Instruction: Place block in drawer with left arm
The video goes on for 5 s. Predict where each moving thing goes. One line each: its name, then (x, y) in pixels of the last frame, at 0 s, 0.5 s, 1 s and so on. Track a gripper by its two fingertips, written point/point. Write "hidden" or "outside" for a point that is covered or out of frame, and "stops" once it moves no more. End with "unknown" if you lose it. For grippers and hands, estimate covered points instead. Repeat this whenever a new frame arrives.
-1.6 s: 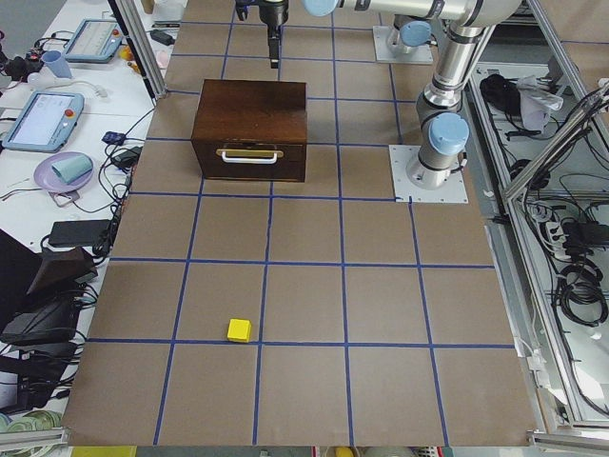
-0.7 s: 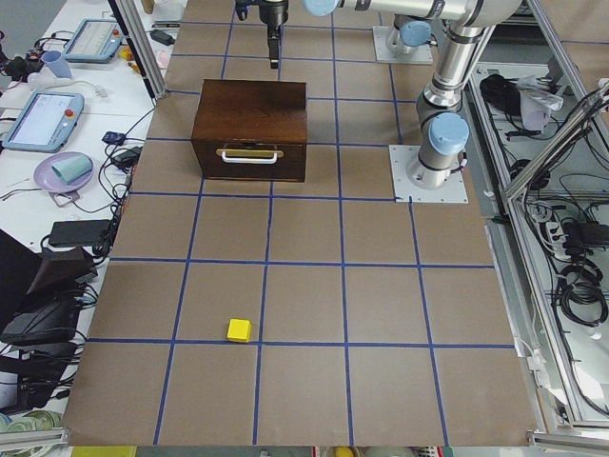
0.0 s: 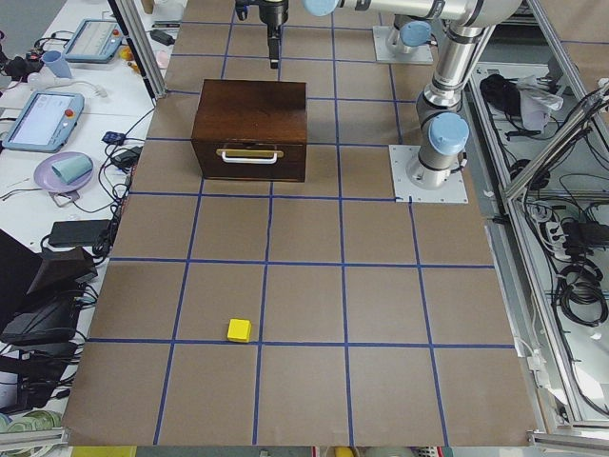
robot's left gripper: (274, 69)/(274, 50) (274, 69)/(274, 50) (272, 70)/(273, 51) (265, 79)/(266, 60) (248, 113)/(251, 92) (238, 152)/(243, 129) (234, 174)/(238, 147) (238, 183)/(241, 155) (245, 183)/(247, 156) (247, 185)/(248, 159) (247, 187)/(248, 161)

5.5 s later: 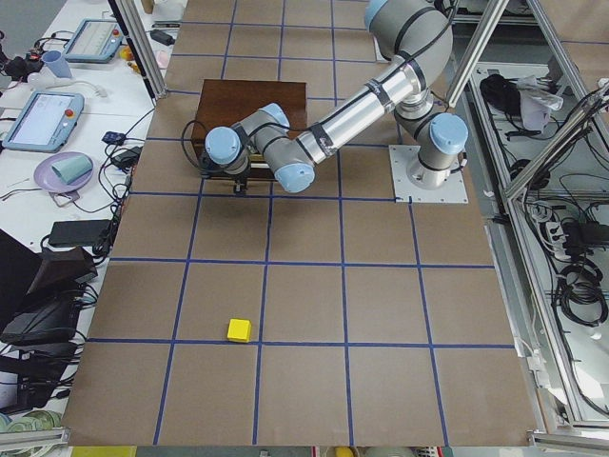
wooden drawer with white handle: (249, 156) (249, 160) (248, 163) (248, 166) (247, 168) stops
robot's left gripper: (245, 188)/(246, 166) (244, 196)/(245, 173) (245, 205)/(246, 182) (244, 210)/(246, 187) (244, 213)/(246, 190) (243, 215)/(245, 192) (243, 216)/(245, 193) (245, 221)/(246, 197) (245, 221)/(246, 194) (242, 220)/(243, 192) (233, 236)/(236, 208)

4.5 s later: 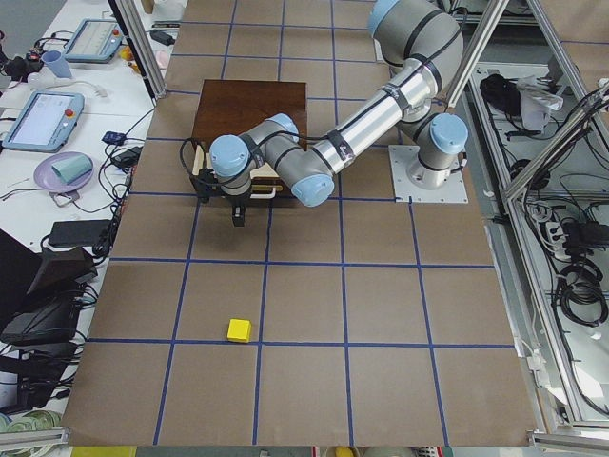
yellow block: (239, 330) (239, 330) (239, 330) (239, 330) (239, 330) (239, 330) (239, 330) (239, 331) (239, 331) (240, 331) (241, 305)
robot's left gripper: (241, 221)/(242, 193) (233, 239)/(236, 210) (230, 273)/(235, 244) (230, 308)/(236, 278) (230, 332)/(238, 301) (230, 341)/(239, 310) (228, 343)/(239, 313) (228, 344)/(239, 314) (231, 339)/(238, 322) (230, 338)/(237, 320) (231, 320)/(238, 301)

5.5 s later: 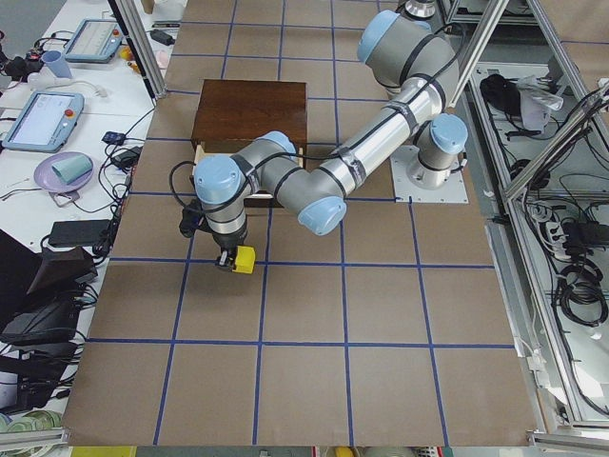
yellow block: (244, 259) (241, 219) (240, 187) (241, 172) (243, 158) (245, 161) (247, 163) stops
robot's left gripper: (233, 270)/(240, 251) (232, 225)/(237, 207) (230, 191)/(233, 175) (230, 167)/(232, 153) (236, 166)/(238, 152) (240, 170)/(242, 156) (241, 172)/(242, 153) (240, 172)/(241, 148) (242, 152)/(244, 128) (259, 123)/(260, 99) (272, 104)/(273, 81)

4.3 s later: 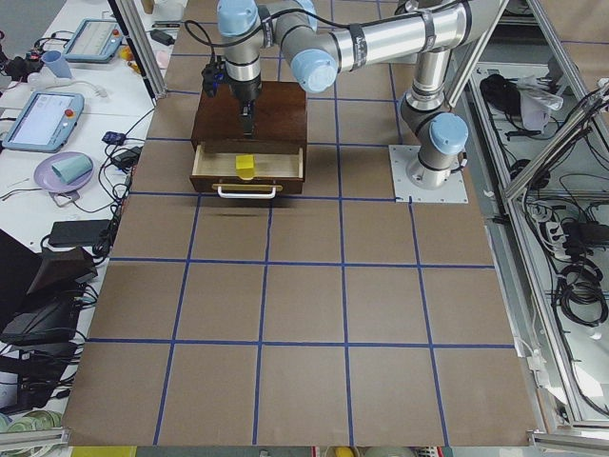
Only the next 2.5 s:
robot's left gripper: (251, 135)/(252, 111) (268, 113)/(269, 90) (274, 94)/(273, 72) (274, 82)/(274, 62) (270, 81)/(271, 62) (269, 82)/(271, 62)

